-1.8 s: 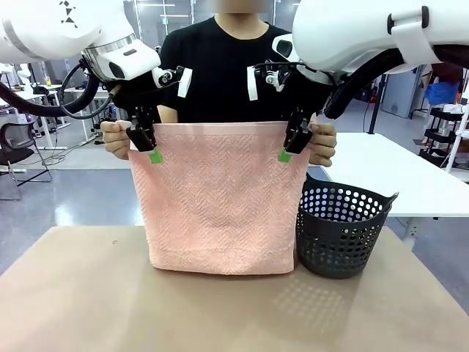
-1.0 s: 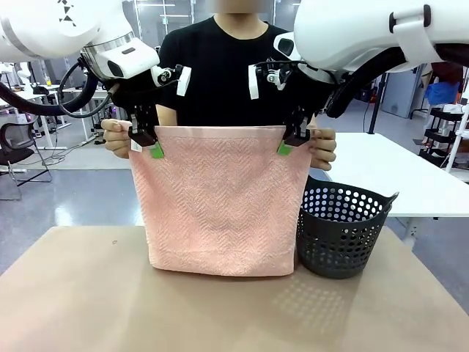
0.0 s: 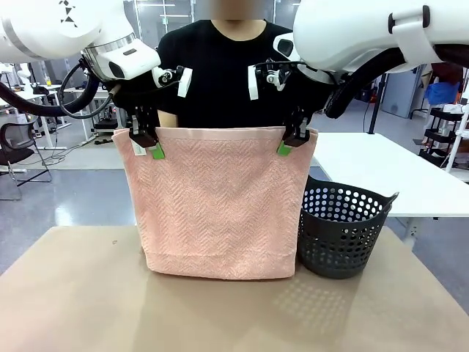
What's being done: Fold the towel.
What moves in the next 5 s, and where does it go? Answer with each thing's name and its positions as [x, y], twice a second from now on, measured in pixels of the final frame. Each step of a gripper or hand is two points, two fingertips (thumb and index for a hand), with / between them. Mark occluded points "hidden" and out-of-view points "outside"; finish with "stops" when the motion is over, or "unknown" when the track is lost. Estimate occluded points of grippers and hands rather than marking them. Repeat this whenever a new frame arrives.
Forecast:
pink towel: [217, 199] [216, 193] [216, 187] [217, 181] [218, 176] [217, 176] [217, 176] [218, 176] [218, 174] [220, 172] [218, 169]
hand on the left: outside outside outside outside [132, 126]/[123, 135] [130, 126]/[124, 134] [128, 125]/[125, 133] [128, 125]/[127, 133] [129, 123]/[128, 136] [129, 122]/[130, 136] [127, 122]/[133, 133]
hand on the right: outside outside outside outside [306, 125]/[317, 136] [306, 126]/[312, 137] [306, 127]/[307, 138] [306, 127]/[306, 138] [306, 125]/[306, 137] [306, 124]/[306, 136] [303, 123]/[302, 135]
robot's left gripper: [161, 157]/[161, 156] [161, 157]/[161, 156] [161, 157]/[161, 156] [161, 157]/[161, 156] [161, 157]/[161, 156] [161, 157]/[161, 156] [161, 157]/[161, 156] [161, 157]/[161, 156] [161, 157]/[161, 156] [157, 160]/[163, 141] [150, 128]/[153, 108]
robot's right gripper: [281, 153]/[281, 154] [281, 153]/[281, 154] [281, 153]/[281, 154] [281, 153]/[281, 154] [281, 153]/[281, 154] [281, 153]/[281, 154] [281, 153]/[281, 154] [281, 153]/[281, 154] [281, 153]/[281, 154] [282, 136]/[284, 159] [289, 101]/[285, 124]

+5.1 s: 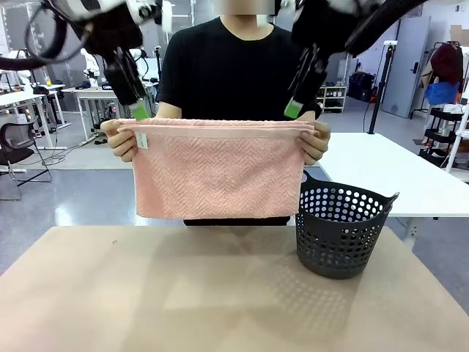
pink towel: [218, 168] [209, 179] [197, 238] [202, 262] [208, 260] [223, 260] [237, 260] [238, 258] [238, 261] [221, 297] [221, 296]
hand on the left: [126, 122]/[133, 133] [120, 139]/[125, 153] [130, 228]/[122, 232] [161, 246]/[138, 251] [184, 224]/[170, 231] [215, 217]/[208, 231] [247, 211]/[247, 232] [199, 213]/[196, 219] [184, 219]/[182, 224] [154, 221]/[150, 228] [152, 228]/[148, 235]
hand on the right: [303, 122]/[301, 135] [285, 132]/[283, 144] [268, 218]/[277, 232] [261, 247]/[275, 254] [260, 243]/[272, 247] [259, 235]/[273, 246] [259, 228]/[274, 246] [248, 235]/[270, 246] [252, 235]/[268, 243] [243, 268]/[261, 276] [248, 246]/[258, 257]
robot's left gripper: [143, 119]/[144, 98] [63, 81]/[44, 64] [28, 96]/[3, 82] stops
robot's right gripper: [296, 91]/[290, 115] [382, 63]/[359, 81] [429, 69]/[397, 81] stops

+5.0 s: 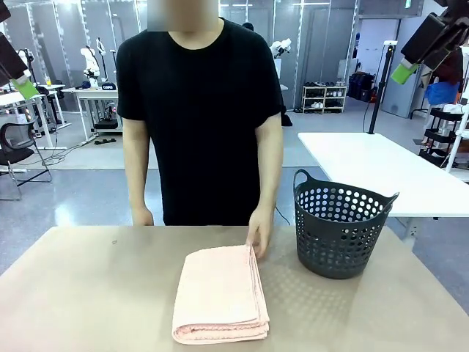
black perforated basket: [340, 227] [340, 227] [340, 227] [317, 208] [326, 139] [336, 136] [349, 139] [361, 141] stops
hand on the left: [152, 228]/[148, 235] [166, 229]/[160, 238] [169, 230]/[163, 239] [188, 228]/[182, 238] [235, 216]/[229, 221] [277, 201]/[270, 207] [293, 196]/[286, 202] [309, 191]/[301, 198] [315, 194]/[307, 201] [317, 195]/[308, 202] [322, 200]/[312, 210]
hand on the right: [248, 246]/[258, 257] [267, 213]/[270, 217] [300, 177]/[317, 178] [300, 169]/[309, 177] [303, 123]/[315, 121] [309, 128]/[318, 128] [323, 130]/[328, 134] [338, 131]/[339, 140] outside outside outside
robot's left gripper: [29, 96]/[4, 83] [29, 96]/[4, 83] [29, 96]/[4, 83] [29, 96]/[4, 83] [29, 96]/[4, 83] [29, 96]/[4, 83] [29, 97]/[5, 84] [67, 157]/[49, 150] [106, 213]/[89, 211] [134, 240]/[115, 244] [166, 261]/[145, 271]

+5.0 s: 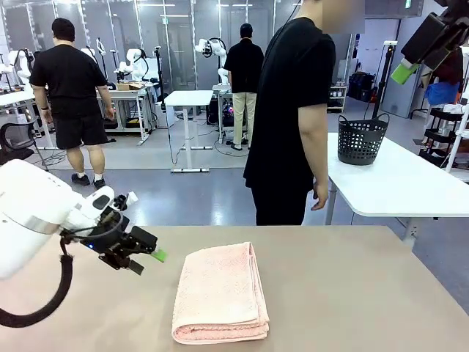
pink towel: [221, 296] [221, 296] [221, 296] [222, 295] [228, 295] [230, 294] [220, 291] [204, 287] [188, 282] [125, 281] [77, 279]
hand on the left: [322, 200]/[312, 210] [319, 193]/[310, 201] [316, 186]/[308, 192] [310, 186]/[302, 192] [313, 189]/[304, 195] [312, 192]/[303, 198] [313, 192]/[304, 198] [316, 192]/[306, 198] stops
robot's left gripper: [166, 261]/[145, 271] [180, 277]/[159, 290] [188, 287]/[169, 302] [197, 285]/[181, 301] [204, 290]/[194, 302] [201, 294]/[199, 297] [200, 292]/[199, 294] [200, 293]/[198, 295] [165, 277]/[163, 279] [98, 269]/[96, 271] [37, 266]/[35, 268]

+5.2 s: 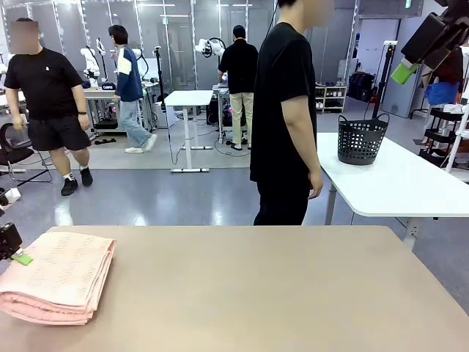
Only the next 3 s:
robot's left gripper: [26, 265]/[24, 267] [28, 256]/[9, 267] [23, 254]/[2, 265] [18, 253]/outside stops

